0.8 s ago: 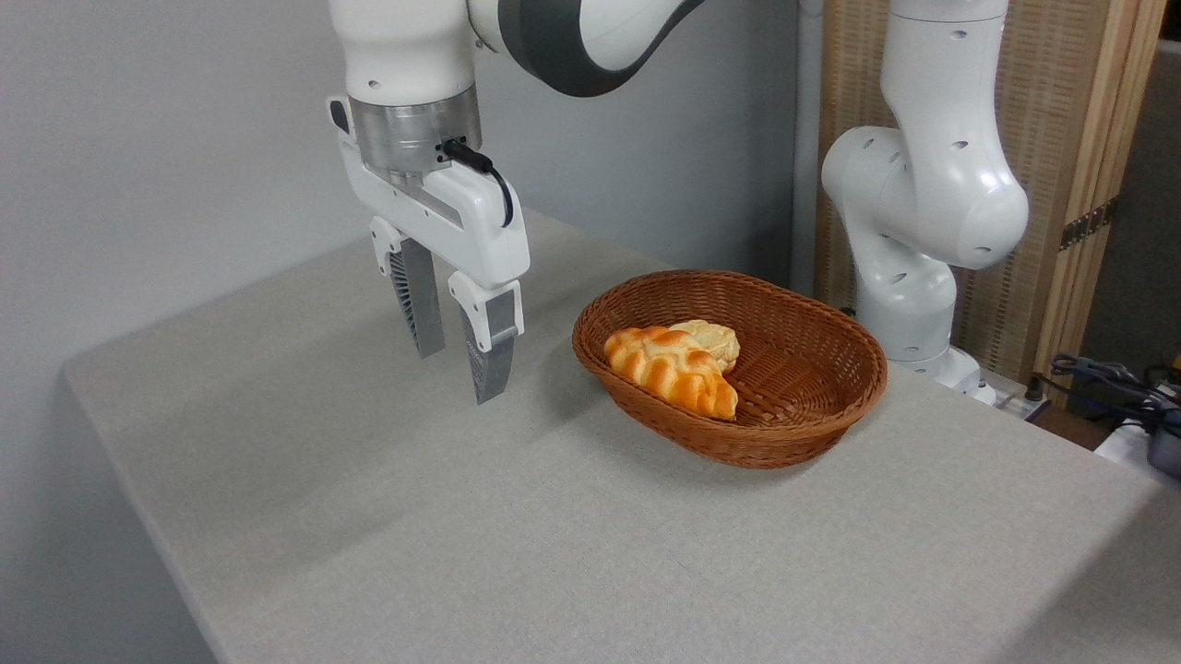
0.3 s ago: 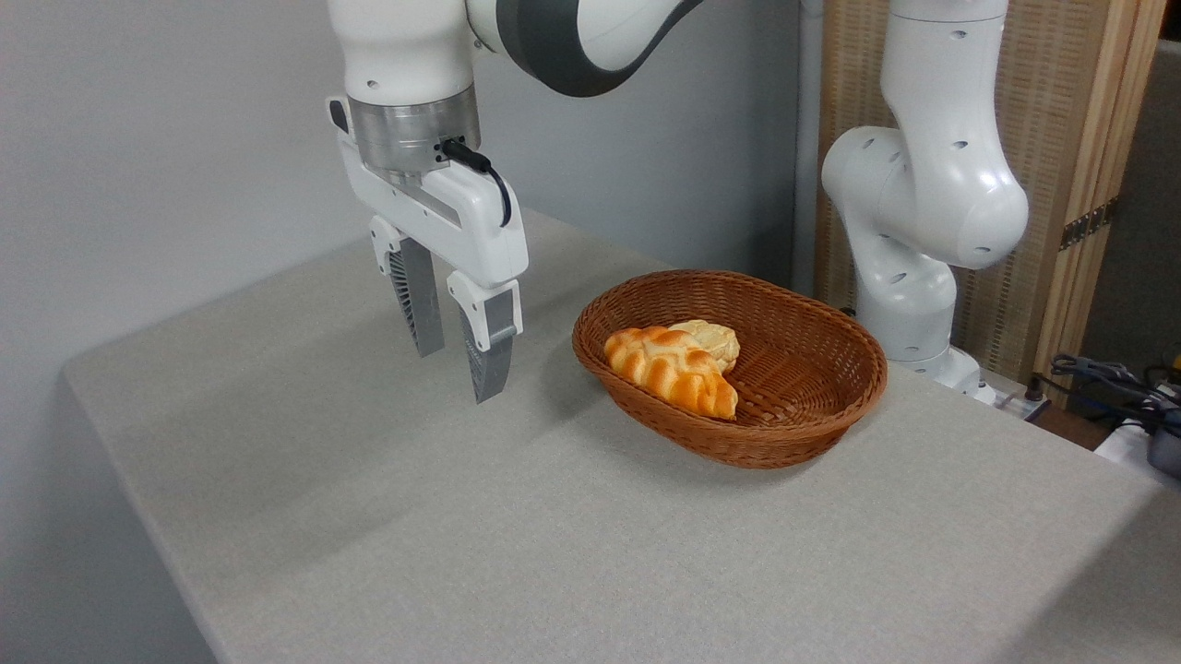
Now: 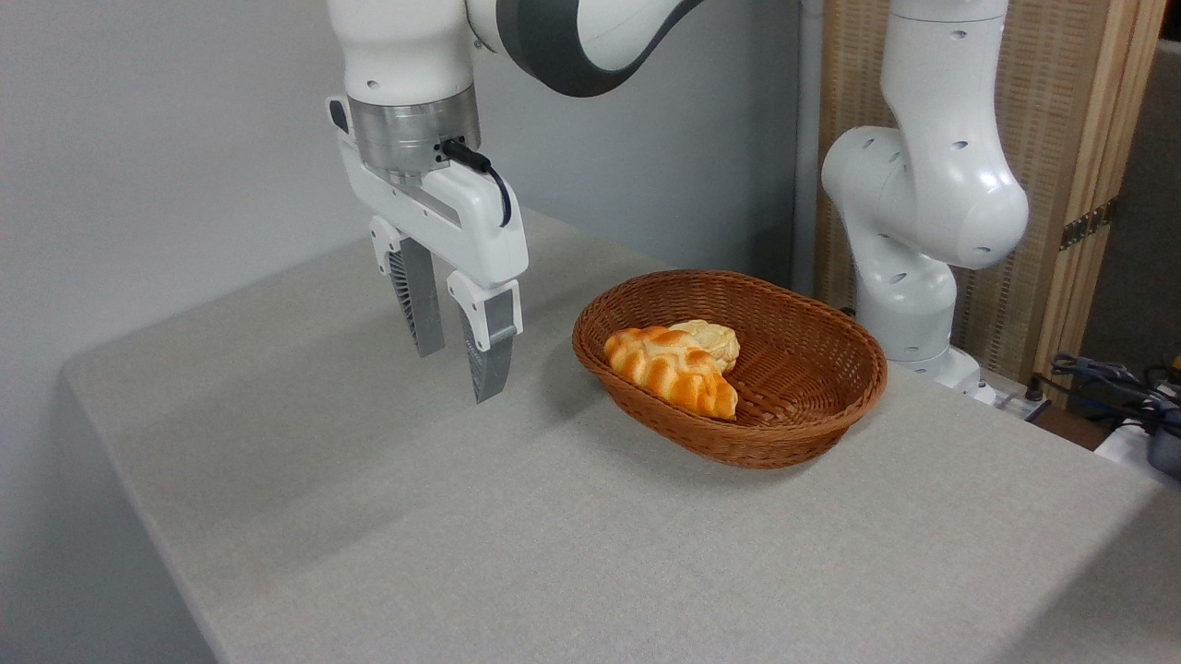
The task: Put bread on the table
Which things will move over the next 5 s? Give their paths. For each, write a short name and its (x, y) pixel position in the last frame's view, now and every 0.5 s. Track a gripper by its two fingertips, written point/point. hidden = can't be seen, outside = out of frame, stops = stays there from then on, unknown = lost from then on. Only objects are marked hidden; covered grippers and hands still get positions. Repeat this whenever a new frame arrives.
robot gripper: (430, 352)/(489, 397) (430, 352)/(489, 397) (435, 351)/(493, 395) (481, 334)/(537, 376) (527, 317)/(581, 358) (599, 297)/(652, 334) (662, 296)/(714, 331) (679, 312)/(724, 346) (681, 324)/(719, 353) (684, 336)/(714, 360) (691, 331)/(712, 350)

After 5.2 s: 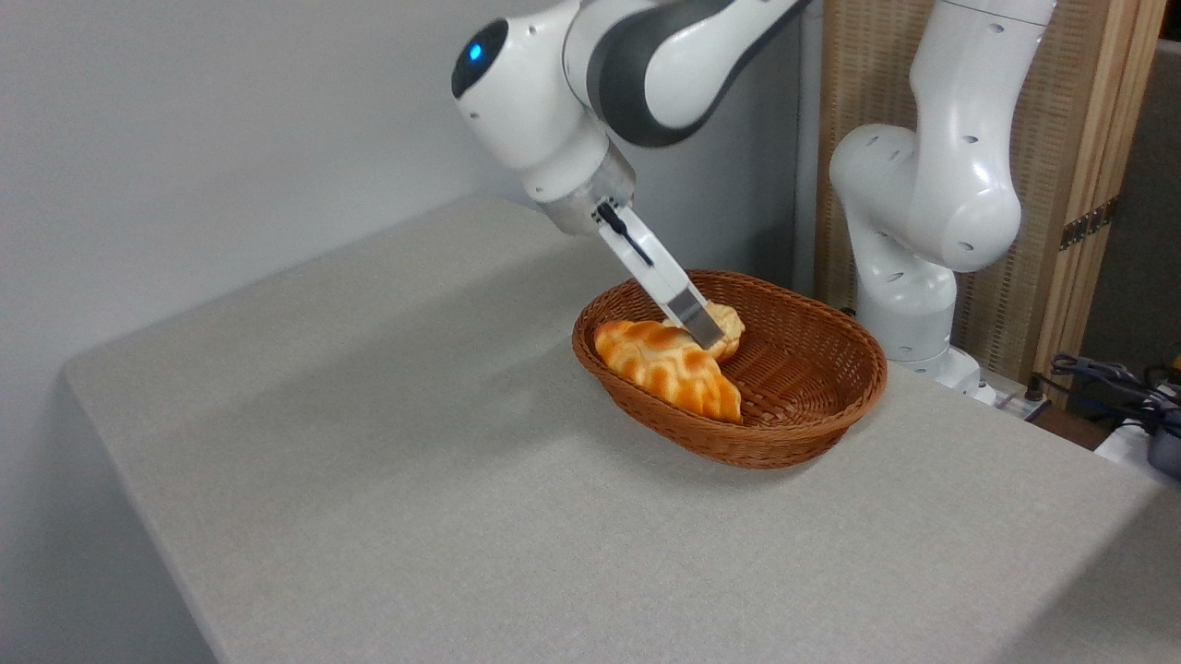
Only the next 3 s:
small round bread bun: (701, 334) (681, 295) (599, 340) (517, 386) (504, 405) (492, 425) (480, 444)
robot gripper: (696, 325)/(712, 341) (677, 284)/(692, 297) (595, 328)/(611, 345) (513, 373)/(530, 393) (482, 366)/(504, 396) (452, 359)/(479, 399) (421, 352)/(454, 402)

